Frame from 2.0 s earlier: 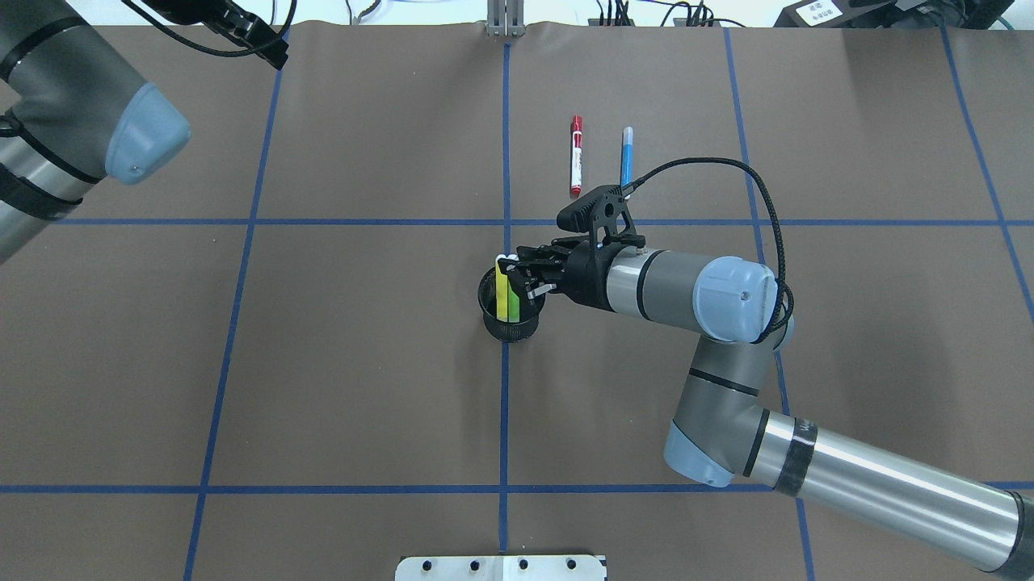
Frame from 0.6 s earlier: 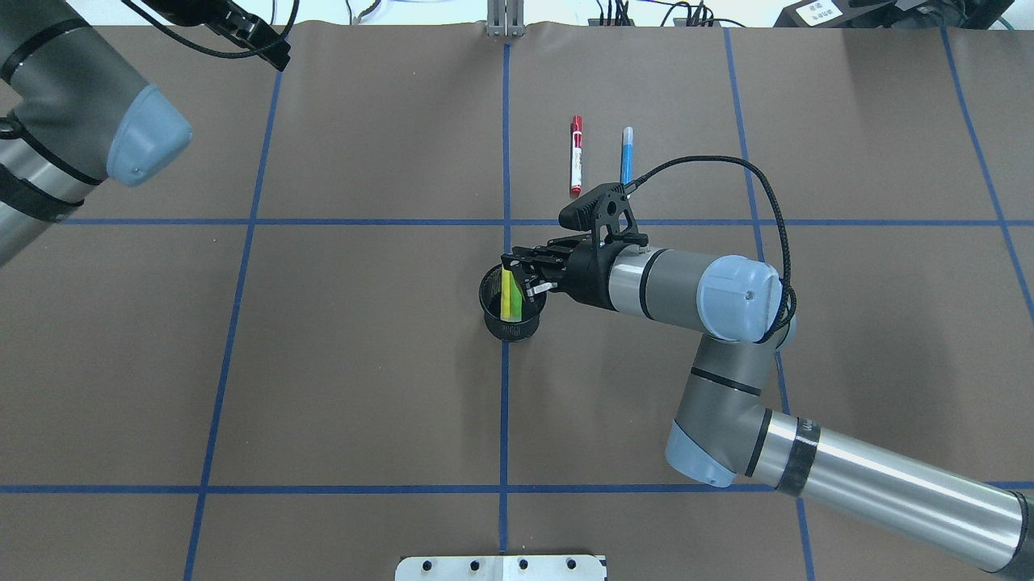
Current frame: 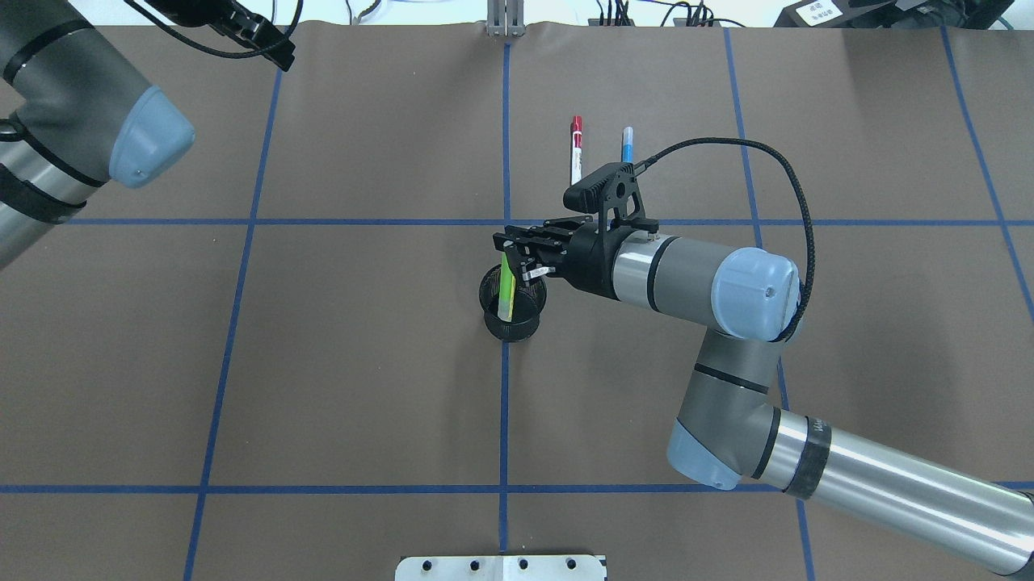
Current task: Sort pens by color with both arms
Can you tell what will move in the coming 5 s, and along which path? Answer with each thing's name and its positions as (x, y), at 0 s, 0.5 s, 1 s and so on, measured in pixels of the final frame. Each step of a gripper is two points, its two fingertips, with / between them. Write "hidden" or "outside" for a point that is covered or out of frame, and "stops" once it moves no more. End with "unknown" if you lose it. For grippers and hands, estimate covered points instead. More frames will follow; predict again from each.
green marker: (506, 286) (502, 243) (503, 200) (526, 151) (528, 105) hidden hidden hidden hidden hidden hidden
robot's left gripper: (231, 29)/(288, 63) (232, 30)/(290, 64) (238, 34)/(296, 68) (242, 46)/(300, 78) (239, 53)/(297, 85) (239, 63)/(296, 95) (237, 65)/(294, 98) (237, 66)/(294, 98) (239, 66)/(295, 98) (238, 66)/(296, 97) (247, 68)/(309, 92)
robot's right gripper: (496, 238)/(505, 233) (495, 195)/(506, 190) (517, 145)/(530, 144) (550, 100)/(563, 103) (548, 65)/(560, 68) (550, 37)/(562, 40) (551, 34)/(562, 37) (533, 61)/(545, 64) (519, 84)/(543, 90) (476, 66)/(539, 83) (486, 59)/(552, 73)

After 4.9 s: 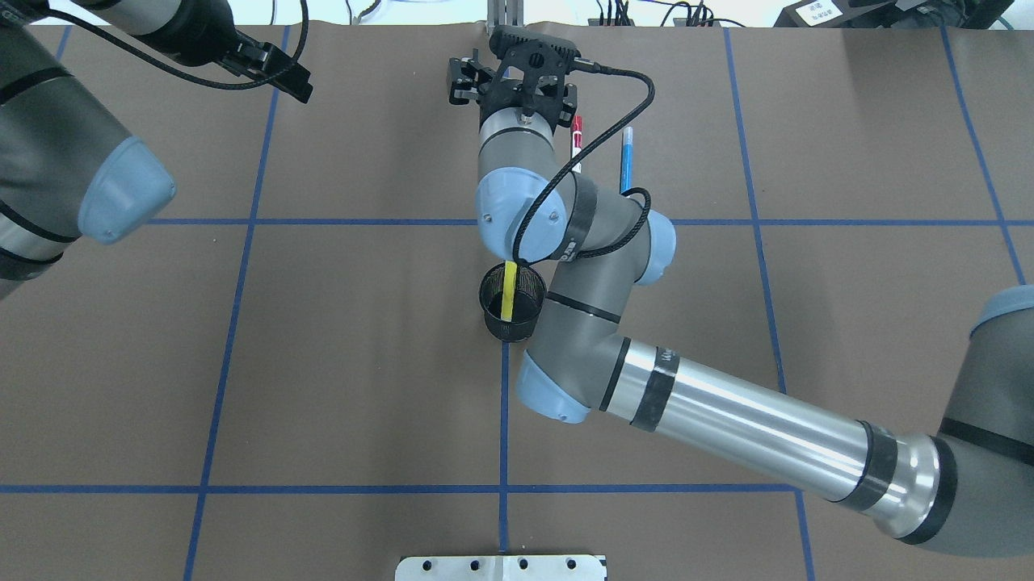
robot's left gripper: (246, 68)/(307, 94) (275, 88)/(340, 105) (361, 161)/(430, 170) (429, 231)/(499, 237) (475, 244)/(542, 250) (489, 247)/(532, 251) (490, 250)/(525, 254) (496, 250)/(526, 253) (500, 250)/(526, 253) (505, 251)/(521, 253) (512, 247)/(524, 248)
robot's right gripper: (478, 56)/(544, 71) (548, 76)/(613, 83) (645, 72)/(713, 75) (749, 73)/(814, 67) (778, 78)/(841, 70) stops

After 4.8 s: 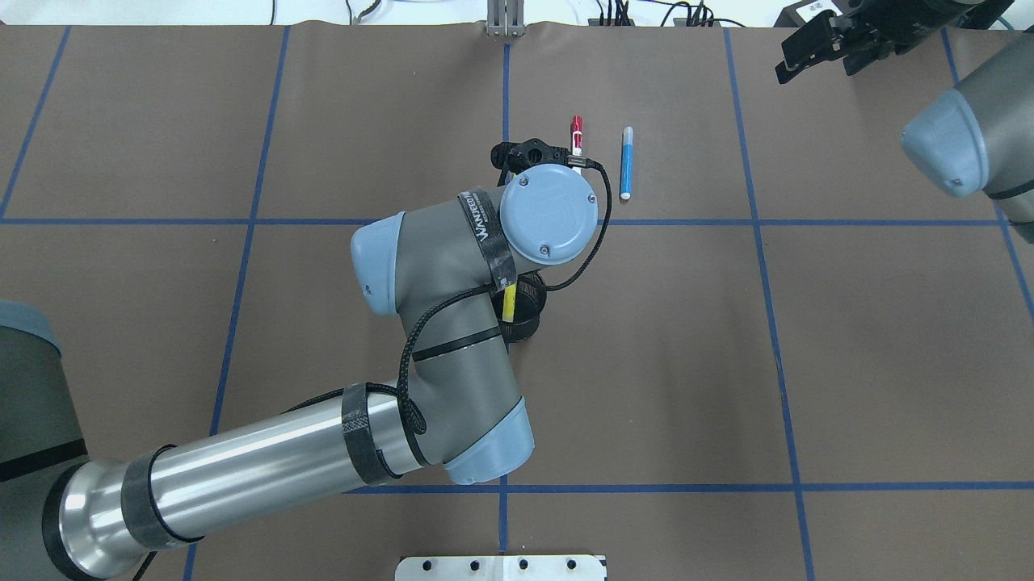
yellow marker: (511, 290) (530, 281) (543, 235) (548, 158) (535, 72) (498, 29) (465, 50) (462, 88) (472, 116) (470, 164) (469, 194)
robot's left gripper: (508, 251)/(520, 252) (524, 237)/(536, 238) (533, 188)/(548, 188) (532, 104)/(547, 103) (514, 15)/(528, 13) outside (429, 9)/(440, 7) (443, 56)/(453, 55) (453, 83)/(464, 82) (457, 109)/(488, 109) (459, 109)/(520, 116)

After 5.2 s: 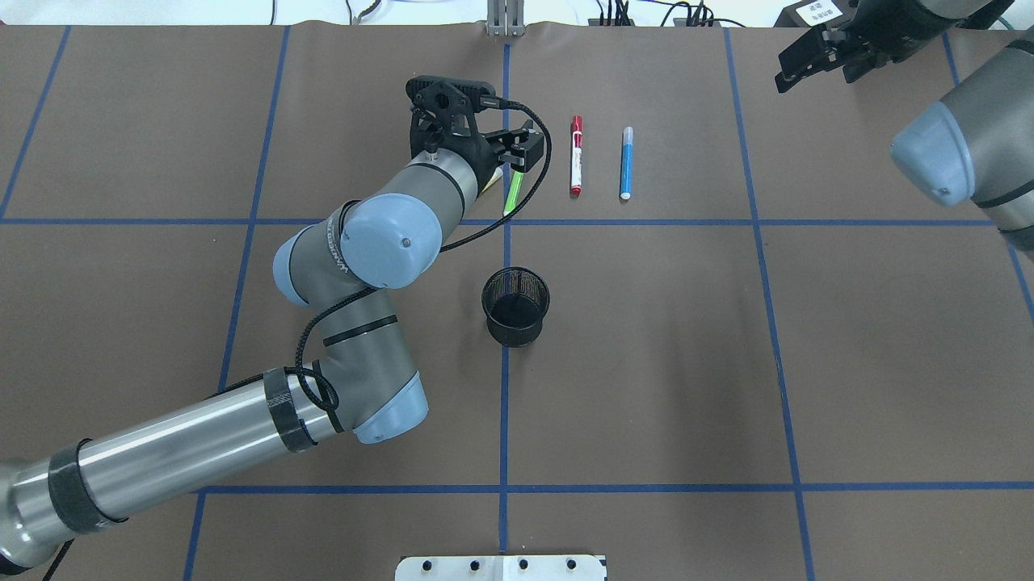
robot's left gripper: (465, 115)/(528, 124) (407, 105)/(477, 122) (239, 49)/(315, 87) outside/(64, 50) outside outside outside outside outside stops
robot's right gripper: (780, 86)/(843, 77) (798, 80)/(862, 72) (876, 89)/(939, 77) (1023, 124)/outside outside outside outside outside outside outside outside

